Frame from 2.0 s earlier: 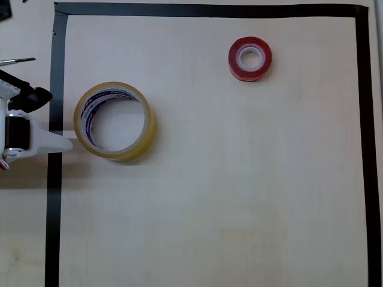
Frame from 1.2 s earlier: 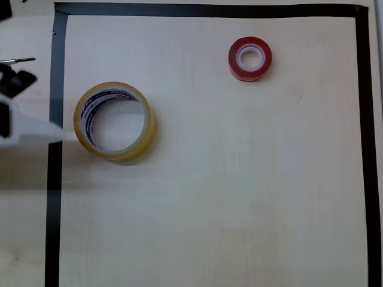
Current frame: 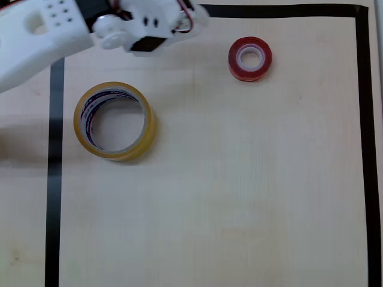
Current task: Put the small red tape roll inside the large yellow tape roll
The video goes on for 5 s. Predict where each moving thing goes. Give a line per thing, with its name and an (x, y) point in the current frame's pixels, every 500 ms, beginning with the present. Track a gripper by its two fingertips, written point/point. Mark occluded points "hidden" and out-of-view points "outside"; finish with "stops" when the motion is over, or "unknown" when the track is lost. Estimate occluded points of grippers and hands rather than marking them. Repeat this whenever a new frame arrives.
small red tape roll: (250, 59) (250, 59) (254, 58) (251, 62) (245, 65) (241, 66) (237, 66) (237, 66) (237, 67) (229, 73) (219, 80)
gripper: (204, 30)/(206, 28) (226, 50)/(245, 37) (237, 57)/(252, 47) (218, 81)/(237, 70) (196, 84)/(208, 78) (201, 78)/(218, 70) (191, 64)/(206, 55) (217, 57)/(238, 45) (220, 94)/(239, 86) (196, 101)/(217, 93) (173, 91)/(194, 83)

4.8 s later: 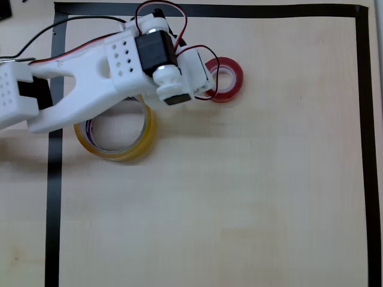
small red tape roll: (222, 80) (215, 81) (215, 81) (215, 81) (207, 83) (188, 85) (168, 86) (143, 101) (123, 113) (121, 119) (125, 124)
gripper: (180, 98)/(202, 90) (172, 73)/(199, 60) (185, 79)/(209, 68) (186, 94)/(210, 85) (185, 96)/(199, 91) (179, 94)/(187, 92) (148, 79)/(156, 76) (121, 113)/(130, 111) (99, 122)/(107, 120) (92, 123)/(112, 119) (89, 128)/(95, 127)

